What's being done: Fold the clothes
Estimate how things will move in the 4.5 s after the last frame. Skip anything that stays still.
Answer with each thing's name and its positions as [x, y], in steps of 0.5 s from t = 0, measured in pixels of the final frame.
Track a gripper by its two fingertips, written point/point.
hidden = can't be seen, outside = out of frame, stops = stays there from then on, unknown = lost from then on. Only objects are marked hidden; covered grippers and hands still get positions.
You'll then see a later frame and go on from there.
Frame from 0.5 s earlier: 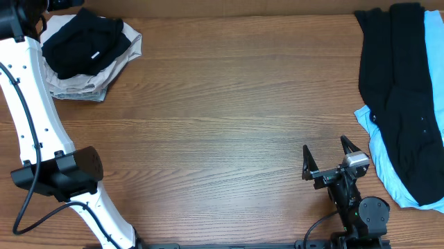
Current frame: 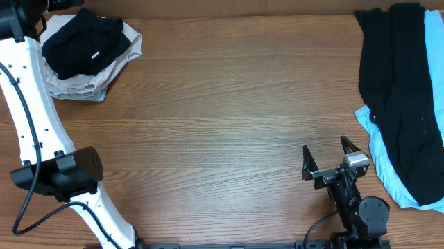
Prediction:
robot's left gripper: outside [86, 9]/[128, 6] [121, 68]/[162, 71] [130, 110]/[168, 116] [130, 139]/[168, 146] [128, 144]/[165, 149] stops

